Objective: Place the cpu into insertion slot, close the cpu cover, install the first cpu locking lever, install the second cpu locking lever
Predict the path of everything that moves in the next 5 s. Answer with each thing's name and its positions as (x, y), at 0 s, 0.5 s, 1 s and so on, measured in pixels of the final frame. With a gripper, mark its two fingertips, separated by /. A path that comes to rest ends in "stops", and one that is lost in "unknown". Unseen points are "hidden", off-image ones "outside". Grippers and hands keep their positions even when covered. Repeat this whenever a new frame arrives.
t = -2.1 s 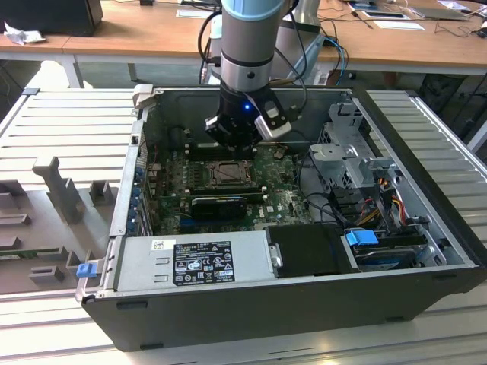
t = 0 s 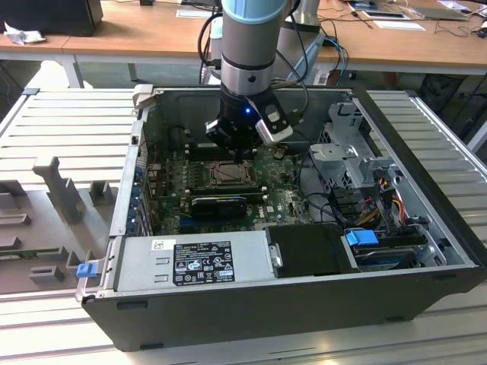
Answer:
gripper: (238, 163)/(238, 163) (239, 163)/(238, 163) (239, 165)/(238, 165) (239, 166)/(239, 166) (240, 171)/(239, 171) (240, 172)/(240, 172) (240, 174)/(240, 174) (240, 176)/(240, 176) (239, 178)/(239, 178) (233, 179)/(233, 179) (229, 179)/(229, 179)

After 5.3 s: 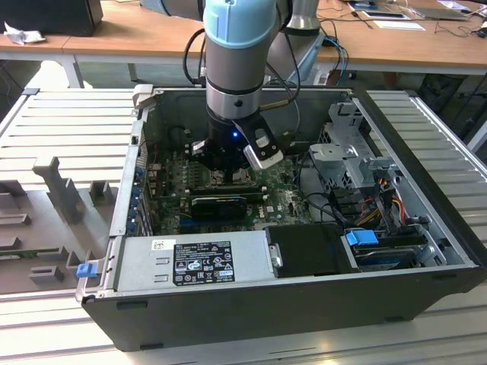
gripper: (229, 181)/(229, 181) (223, 183)/(223, 183) (219, 182)/(219, 182) (217, 182)/(217, 182) (215, 182)/(214, 182) (214, 185)/(213, 185) (212, 187)/(212, 187) stops

